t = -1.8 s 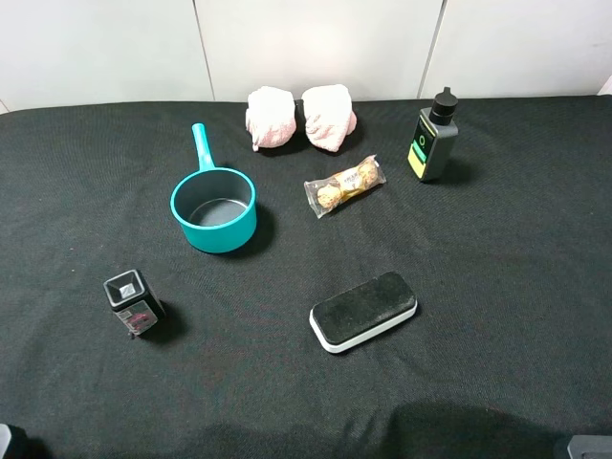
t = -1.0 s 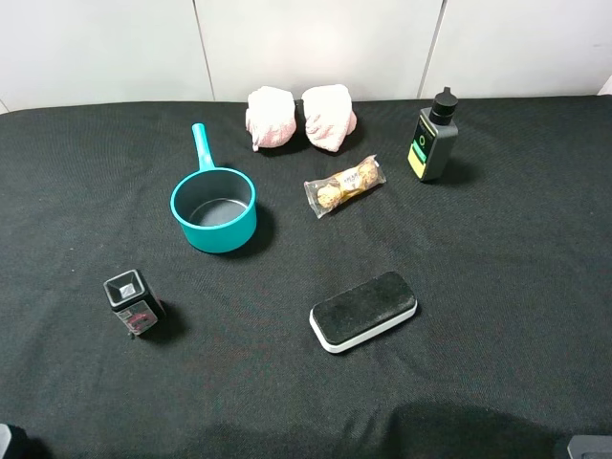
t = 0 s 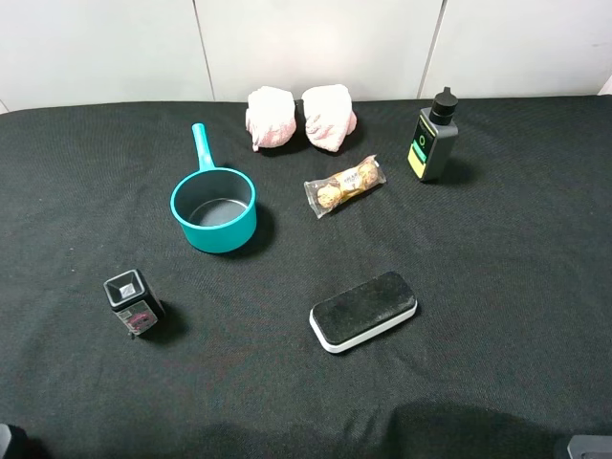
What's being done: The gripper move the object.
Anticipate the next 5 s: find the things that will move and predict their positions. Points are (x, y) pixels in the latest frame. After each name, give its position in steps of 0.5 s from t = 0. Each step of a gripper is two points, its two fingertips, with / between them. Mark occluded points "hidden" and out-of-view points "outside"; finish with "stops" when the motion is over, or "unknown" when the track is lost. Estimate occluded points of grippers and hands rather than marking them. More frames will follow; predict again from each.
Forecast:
black robot gripper: outside outside (0, 273)/(2, 263) (12, 270)/(14, 260) (32, 266)/(33, 256) (70, 280)/(72, 270) (87, 287)/(90, 276) (104, 294)/(108, 282) (116, 303)/(123, 282) (129, 311)/(138, 282) (138, 314)/(147, 282)

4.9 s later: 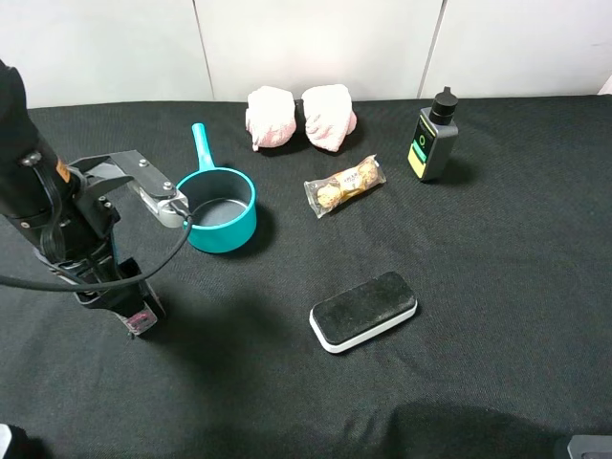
small black box with red label: (134, 302) (134, 302) (134, 302) (134, 302) (134, 302) (134, 302) (134, 302) (136, 308) (139, 314) (139, 309) (143, 288)
black robot gripper: (136, 313)/(145, 280) (147, 323)/(159, 289) (150, 328)/(162, 293) (149, 330)/(162, 295) (149, 330)/(162, 295) (147, 340)/(159, 302) (148, 343)/(160, 305) (145, 339)/(157, 306) (141, 336)/(153, 308) (141, 331)/(154, 304) (142, 310)/(156, 283)

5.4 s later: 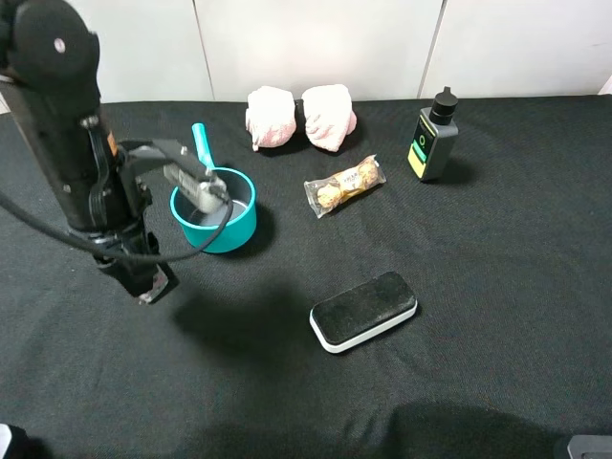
small black box with red label: (146, 271) (149, 200) (133, 160) (95, 133) (116, 134) (133, 143) (145, 161) (149, 174) stops
black robot gripper: (142, 293)/(159, 266) (151, 222)/(166, 196) (142, 180)/(112, 160) (113, 151)/(72, 146) (131, 152)/(94, 148) (147, 160)/(112, 156) (160, 177)/(125, 174) (163, 188)/(130, 186) (163, 191)/(131, 188) stops

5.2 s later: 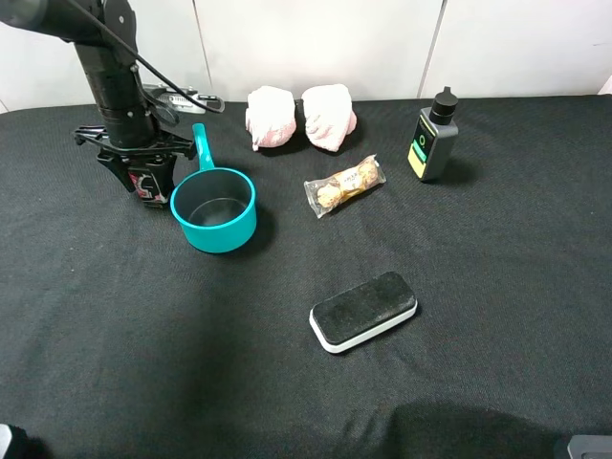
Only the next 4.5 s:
black robot gripper: (166, 193)/(131, 191) (172, 193)/(125, 190) (173, 186)/(118, 180) (117, 165)/(76, 162) (62, 145)/(34, 144) (17, 129)/(0, 129) outside outside outside outside

